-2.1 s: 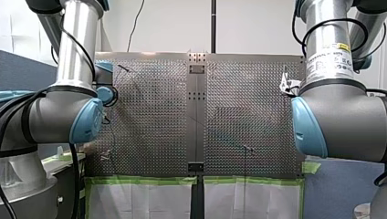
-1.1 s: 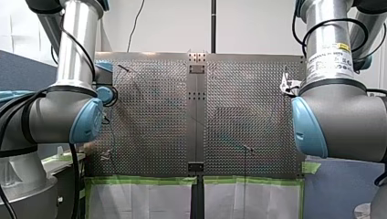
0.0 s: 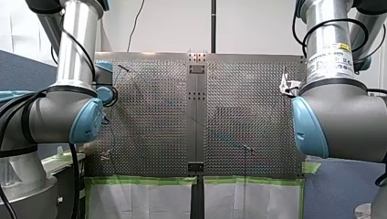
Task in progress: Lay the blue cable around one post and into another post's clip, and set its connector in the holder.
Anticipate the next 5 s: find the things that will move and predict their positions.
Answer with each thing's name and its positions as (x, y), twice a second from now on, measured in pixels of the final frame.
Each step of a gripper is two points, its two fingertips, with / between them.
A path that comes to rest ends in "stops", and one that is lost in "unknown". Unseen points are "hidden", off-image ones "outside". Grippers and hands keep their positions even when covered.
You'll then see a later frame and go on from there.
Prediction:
left gripper: (114, 99)/(117, 97) (114, 99)/(117, 97) (114, 99)/(117, 97) (114, 99)/(117, 97) (114, 99)/(117, 97) (114, 98)/(117, 97) (114, 97)/(117, 96) (114, 95)/(117, 94) (112, 93)/(116, 91) (112, 90)/(116, 88) (115, 81)/(118, 79)

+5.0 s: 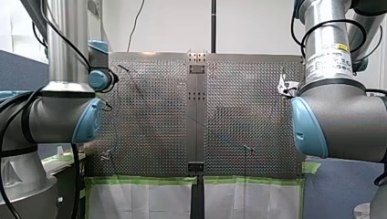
left gripper: (115, 81)/(118, 79) (112, 70)/(115, 68) (110, 59)/(113, 57) (111, 49)/(114, 48) (115, 45)/(119, 44) (115, 52)/(119, 51) (118, 60)/(122, 59) (120, 66)/(123, 65) (123, 67)/(127, 65) (123, 66)/(126, 64) (116, 64)/(119, 63)

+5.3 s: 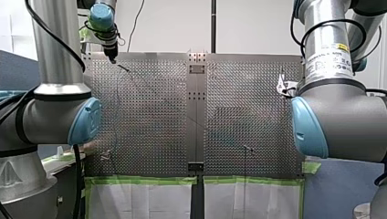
left gripper: (112, 63)/(115, 62) (113, 64)/(117, 63) (114, 64)/(117, 63) (117, 64)/(120, 62) (129, 68)/(132, 66) (142, 86)/(145, 84) (151, 107)/(154, 105) (157, 126)/(160, 124) (162, 144)/(165, 142) (169, 149)/(173, 147) (181, 143)/(184, 141)

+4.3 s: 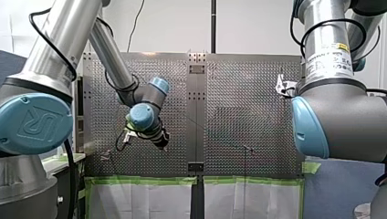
left gripper: (164, 151)/(168, 149) (177, 145)/(180, 143) (189, 139)/(191, 137) (193, 133)/(195, 130) (197, 127)/(199, 123) (198, 123)/(201, 119) (199, 122)/(202, 119) (196, 123)/(199, 119) (182, 130)/(184, 126) (169, 135)/(171, 131) (162, 135)/(165, 131)
right gripper: (286, 93)/(290, 93) (286, 93)/(290, 93) (287, 93)/(290, 93) (287, 93)/(291, 93) (287, 93)/(291, 93) (288, 93)/(291, 93) (288, 93)/(292, 93) (288, 93)/(293, 93) (287, 93)/(295, 93) (288, 95)/(297, 95) (289, 100)/(298, 100)

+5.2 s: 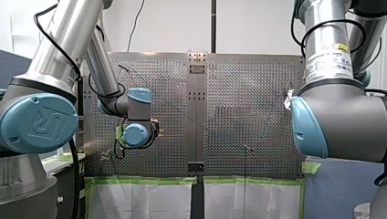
right gripper: (290, 102)/(299, 102) (289, 107)/(298, 107) (282, 114)/(291, 114) (267, 116)/(276, 116) (252, 117)/(261, 117) (237, 117)/(246, 117) (223, 119)/(232, 119) (215, 126)/(224, 126) (214, 131)/(223, 131) stops

